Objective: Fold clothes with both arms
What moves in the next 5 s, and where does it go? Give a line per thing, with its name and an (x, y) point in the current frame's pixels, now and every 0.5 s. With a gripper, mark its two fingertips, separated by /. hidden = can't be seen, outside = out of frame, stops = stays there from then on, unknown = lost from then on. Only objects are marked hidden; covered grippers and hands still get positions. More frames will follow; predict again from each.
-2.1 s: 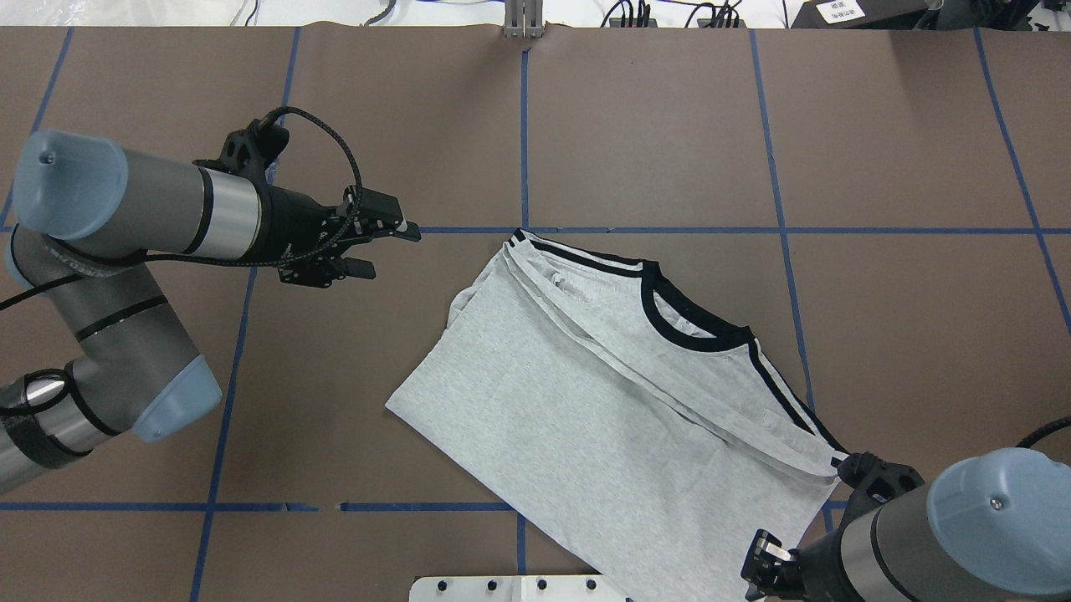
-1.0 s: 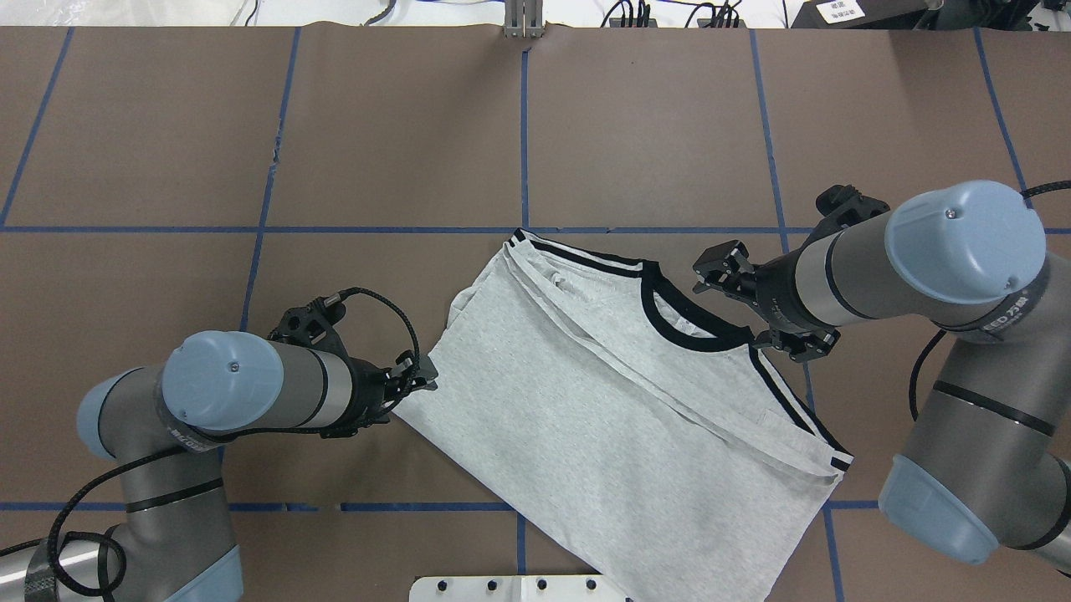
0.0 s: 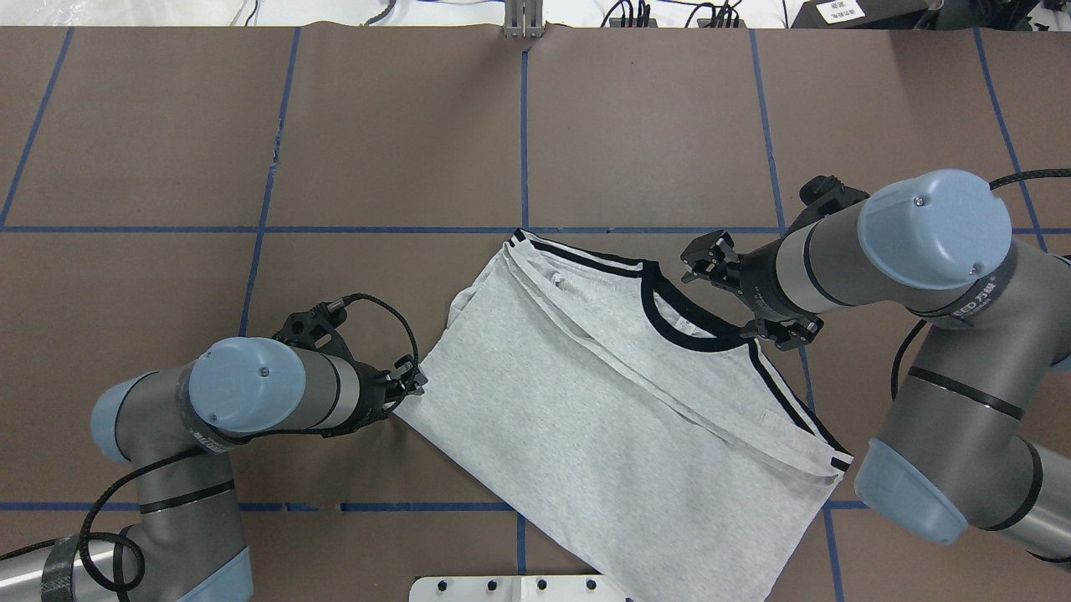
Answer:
grey T-shirt with black trim: (621, 415) (621, 415) (619, 414) (596, 404) (563, 377) (549, 337) (541, 311) stops
robot's left gripper: (386, 411)/(422, 387) (389, 402)/(413, 386) (396, 389)/(398, 387) (378, 356)/(379, 355) (379, 231)/(380, 231) (431, 127)/(432, 127) (428, 116)/(450, 107) (400, 145)/(435, 131) (390, 161)/(424, 148) (388, 164)/(422, 151) (380, 172)/(414, 158)
robot's right gripper: (688, 279)/(741, 328) (688, 279)/(741, 327) (687, 279)/(740, 327) (685, 277)/(738, 325) (674, 272)/(727, 321) (658, 259)/(710, 306) (637, 244)/(688, 290) (603, 258)/(659, 292) (586, 316)/(651, 320) (578, 384)/(643, 366) (576, 445)/(638, 417)

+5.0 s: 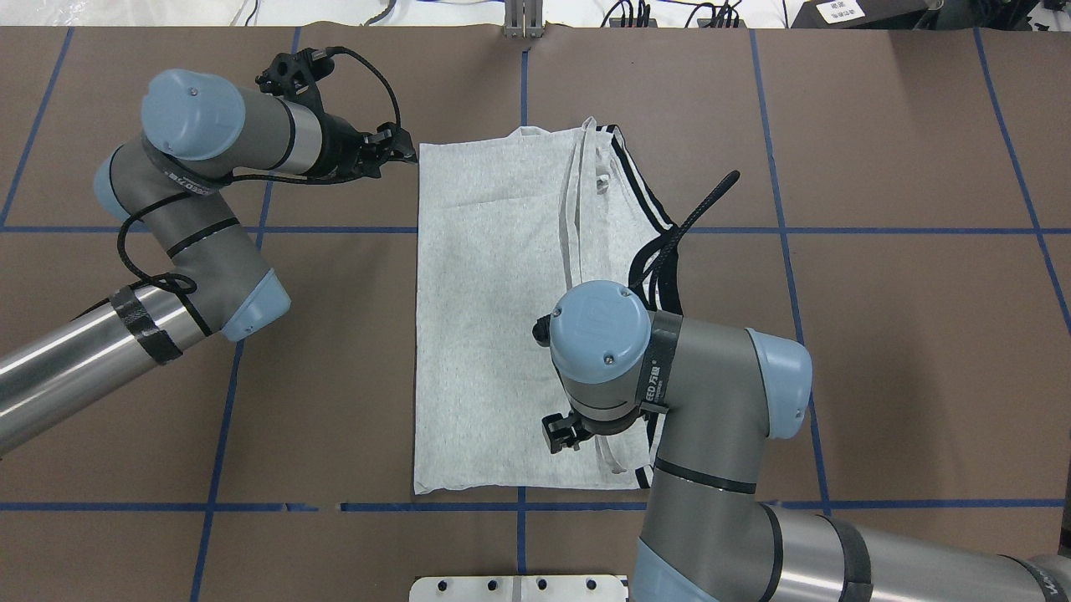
robot's right gripper: (576, 441)/(638, 413) (580, 465)/(640, 436) (591, 470)/(651, 443) (602, 472)/(661, 444) (636, 461)/(696, 435) (696, 442)/(755, 411) (656, 410)/(721, 390) (588, 398)/(650, 423) (586, 415)/(638, 456) (597, 431)/(648, 474) (601, 441)/(649, 481)

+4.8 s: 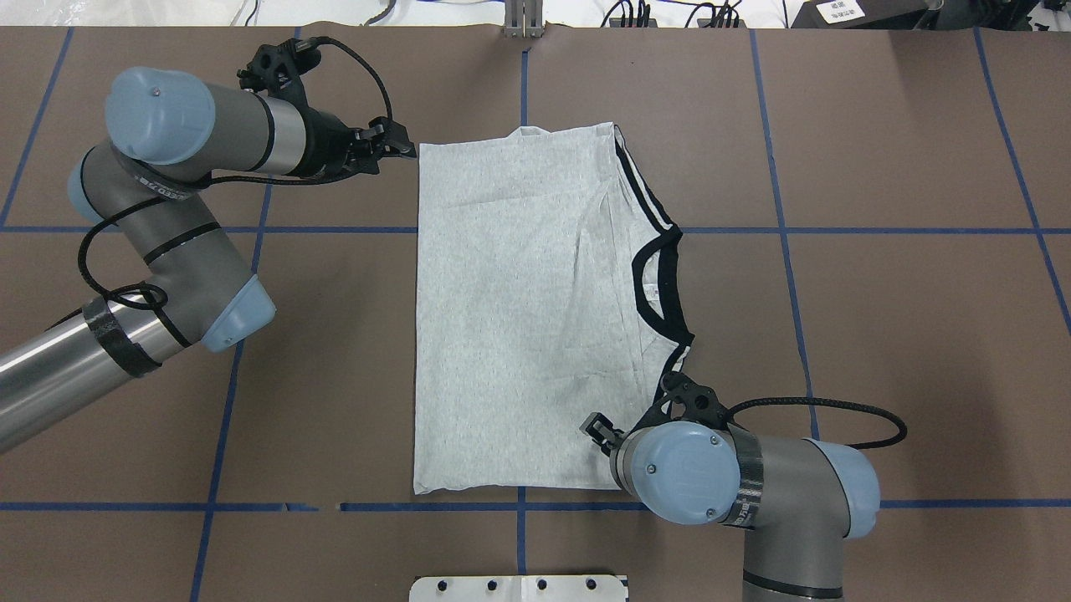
robot's left gripper: (380, 166)/(414, 152) (380, 165)/(415, 151) (381, 164)/(415, 150) (386, 217)/(419, 196) (404, 390)/(437, 365) (402, 491)/(439, 466) (402, 512)/(439, 488) (406, 504)/(436, 484) (408, 495)/(433, 478) (414, 488)/(426, 480) (421, 481)/(423, 480)
robot's right gripper: (601, 438)/(650, 480) (605, 447)/(640, 476) (616, 458)/(623, 463) (609, 459)/(616, 465) stops

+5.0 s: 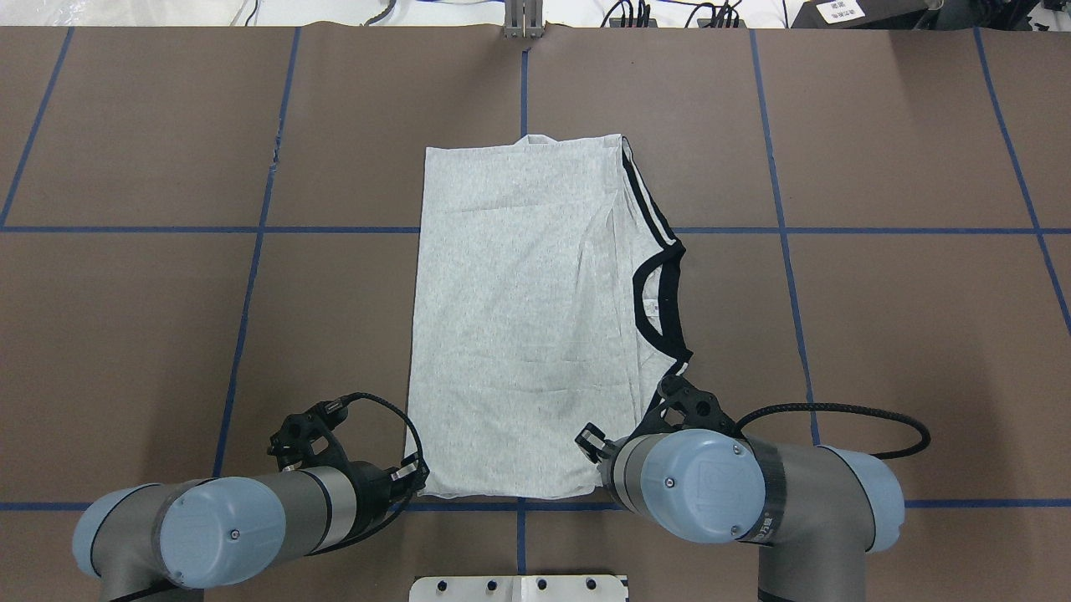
grey T-shirt with black trim: (537, 319) (541, 314) (544, 308) (548, 299) (553, 285) (553, 279) (551, 273) stops
robot's left gripper: (421, 481)/(422, 480) (427, 478)/(428, 478) (424, 480)/(426, 479) (426, 353)/(427, 352) (410, 263)/(412, 262) (419, 246)/(421, 245) (423, 228)/(424, 227) (420, 218)/(422, 218) (401, 190)/(413, 183) (352, 148)/(382, 136) (241, 129)/(273, 130)
robot's right gripper: (604, 465)/(611, 471) (607, 464)/(614, 470) (635, 466)/(642, 473) (628, 357)/(634, 365) (630, 282)/(635, 289) (617, 245)/(622, 252) (597, 214)/(602, 220) (595, 198)/(600, 204) (610, 165)/(634, 183) (708, 89)/(764, 112) (866, 95)/(926, 104)

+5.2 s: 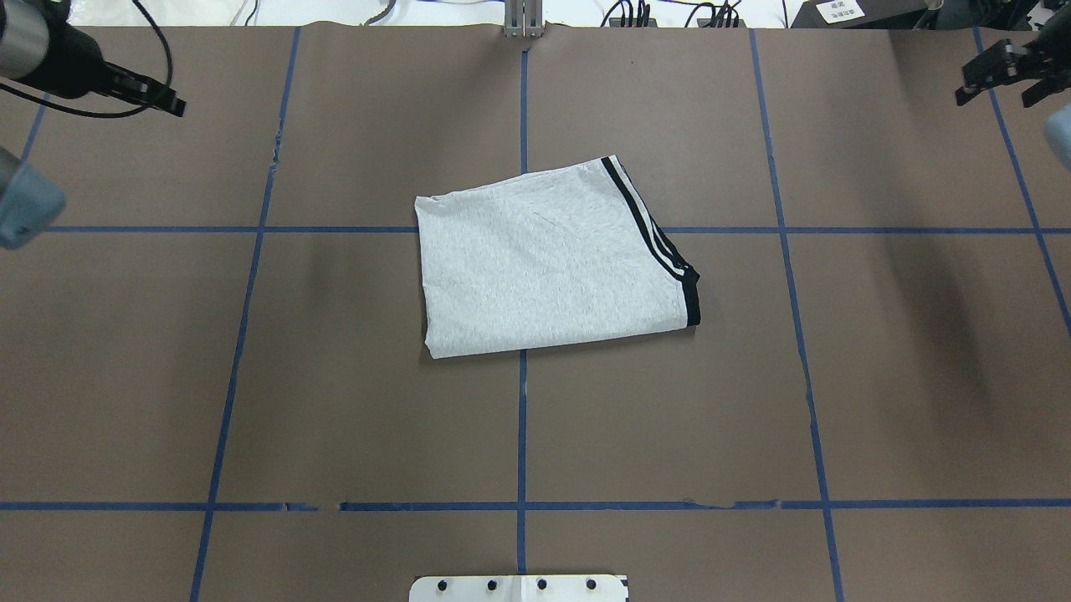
robot's left gripper: (153, 103)/(185, 112) (2, 76)/(40, 93) outside outside outside outside outside outside outside outside outside
robot's right gripper: (956, 101)/(1017, 102) outside outside outside outside outside outside outside outside outside outside

